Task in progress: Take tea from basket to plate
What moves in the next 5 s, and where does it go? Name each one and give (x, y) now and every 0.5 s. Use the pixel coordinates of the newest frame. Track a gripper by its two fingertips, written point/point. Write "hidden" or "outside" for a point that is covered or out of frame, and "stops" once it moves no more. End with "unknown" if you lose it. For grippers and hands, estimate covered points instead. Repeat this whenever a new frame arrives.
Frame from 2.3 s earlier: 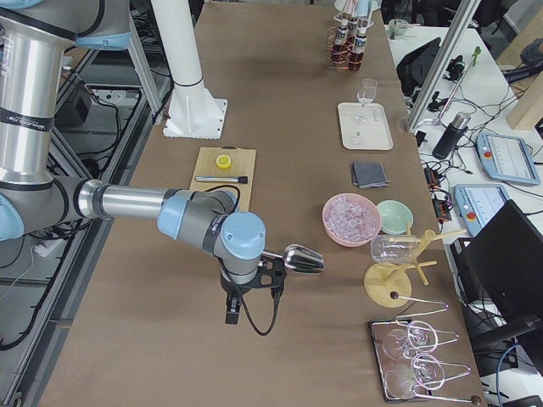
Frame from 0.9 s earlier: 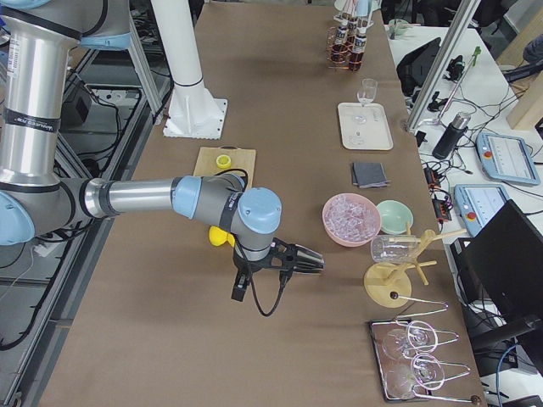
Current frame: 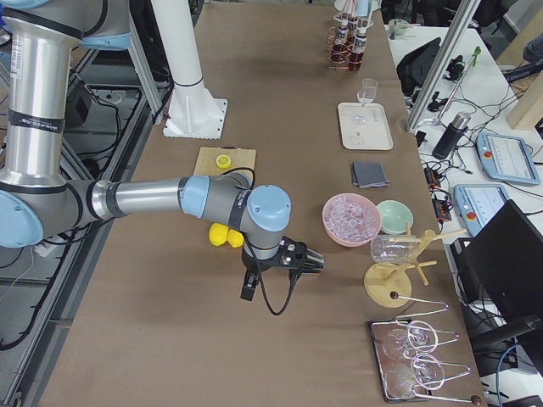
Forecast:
robot's left gripper: outside/(309, 5) outside/(309, 5) outside/(309, 5) outside/(310, 5) outside/(310, 4) outside/(310, 4) outside/(310, 4) outside/(310, 3) outside/(313, 2) outside outside

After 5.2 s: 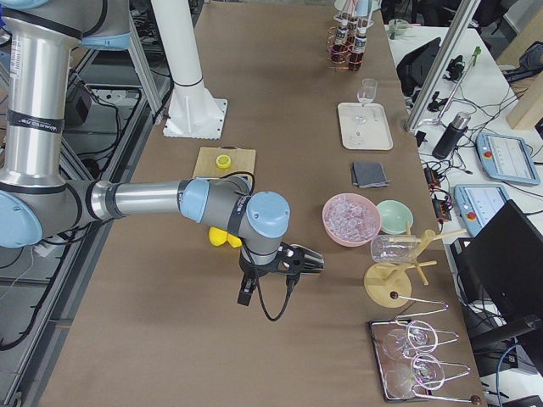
tea bottle with white cap: (357, 50) (357, 50) (357, 50) (357, 50) (357, 50) (355, 48) (343, 44) (331, 40) (321, 47) (314, 65) (306, 83)
copper wire basket: (344, 46) (344, 46) (344, 46) (344, 46) (344, 45) (341, 44) (329, 40) (316, 37) (306, 44) (297, 60) (289, 77)
tea bottle with white cap: (339, 43) (339, 43) (339, 43) (339, 43) (339, 43) (336, 41) (323, 36) (310, 32) (299, 38) (290, 56) (282, 73)
tea bottle with white cap: (350, 37) (350, 37) (350, 37) (350, 37) (350, 37) (348, 35) (336, 30) (324, 25) (313, 30) (306, 46) (298, 62)
robot's left gripper: outside outside/(342, 3) (363, 4)/(346, 7) (359, 3)/(343, 6) (357, 3)/(345, 4) (352, 1)/(348, 2) outside outside outside (301, 15)/(296, 14) (297, 31)/(292, 30)
robot's right gripper: (255, 269)/(245, 299) (253, 272)/(243, 302) (251, 274)/(240, 305) (250, 277)/(239, 307) (249, 280)/(237, 311) (247, 284)/(235, 314) (245, 288)/(233, 318) (247, 286)/(235, 317) (251, 286)/(240, 317) (255, 281)/(244, 312) (272, 241)/(261, 269)

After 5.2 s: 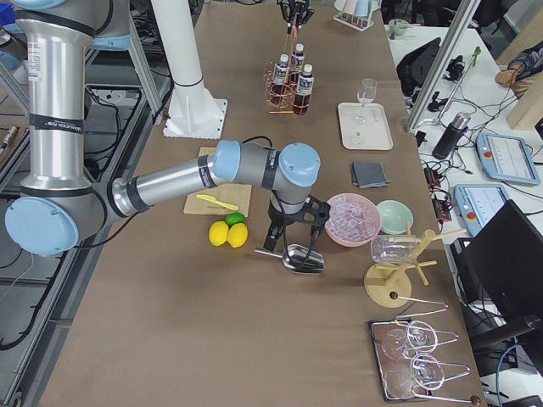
tea bottle with white cap: (303, 91) (301, 100) (300, 110) (299, 116) (298, 116) (298, 116) (300, 113) (305, 104) (310, 94) (326, 98) (347, 108)
copper wire basket: (285, 84) (285, 94) (284, 104) (284, 110) (284, 110) (284, 110) (284, 110) (286, 110) (288, 110) (290, 108) (293, 104)
tea bottle with white cap: (278, 81) (277, 90) (276, 100) (275, 107) (275, 107) (274, 107) (275, 106) (276, 105) (277, 104) (279, 101) (282, 98)
tea bottle with white cap: (294, 70) (293, 79) (292, 89) (291, 96) (291, 96) (290, 96) (290, 96) hidden hidden hidden (298, 88)
robot's left gripper: (293, 38)/(288, 37) (287, 56)/(282, 55) (288, 62)/(283, 61) (287, 64)/(282, 63) (287, 66)/(282, 65) (287, 65)/(282, 64) (287, 65)/(282, 64) (287, 65)/(282, 65) (287, 65)/(282, 64) (287, 64)/(282, 64) (291, 55)/(286, 55)
robot's right gripper: (282, 218)/(271, 244) (297, 176)/(287, 198) (303, 133)/(292, 148) (304, 106)/(293, 120) (309, 100)/(298, 113) (305, 94)/(294, 106) (303, 93)/(294, 103) (300, 93)/(297, 98) (314, 80)/(309, 85) (335, 67)/(330, 72) (357, 84)/(353, 90)

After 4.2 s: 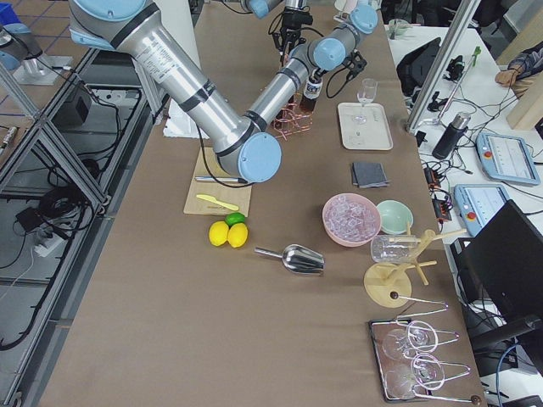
tea bottle with white cap: (311, 92) (333, 101) (352, 111) (358, 124) (358, 124) (359, 124) (359, 125) hidden hidden (359, 125) (359, 125)
copper wire basket: (288, 110) (291, 107) (294, 99) (300, 66) (317, 54) (333, 43) (343, 37) (344, 41) (349, 44) (353, 46) (354, 49)
tea bottle with white cap: (277, 103) (280, 100) (284, 94) (297, 64) (314, 52) (331, 40) (339, 34) (337, 39) (342, 40) (347, 42) (348, 45)
tea bottle with white cap: hidden hidden (299, 84) (307, 55) (323, 44) (339, 33) (348, 28) (350, 33) (356, 34) (362, 35) (364, 37)
robot's left gripper: (287, 65)/(282, 64) (287, 64)/(282, 63) (293, 49)/(288, 48) (313, 18)/(308, 18) outside outside outside outside outside/(362, 1) (370, 0)/(364, 2) outside/(358, 1)
robot's right gripper: (321, 73)/(316, 79) (344, 68)/(339, 73) (360, 92)/(356, 97) (362, 103)/(360, 109) (363, 96)/(361, 109) (359, 83)/(355, 100) (341, 109)/(339, 128) (311, 185)/(314, 210) (272, 243)/(273, 273) (268, 259)/(269, 290) (274, 262)/(278, 293)

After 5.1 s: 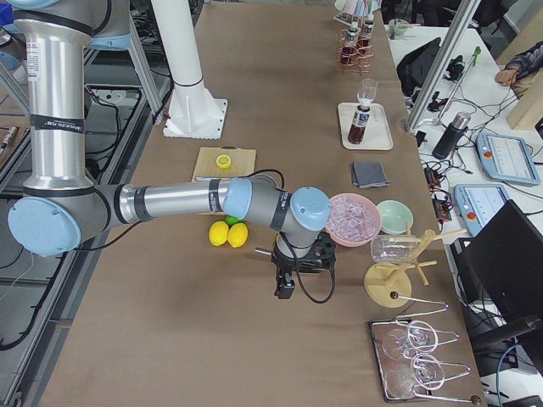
robot's left gripper: outside/(358, 0) outside outside outside outside outside/(329, 4) outside/(326, 7) outside/(325, 2) outside/(315, 2) outside/(310, 2) outside/(305, 3)

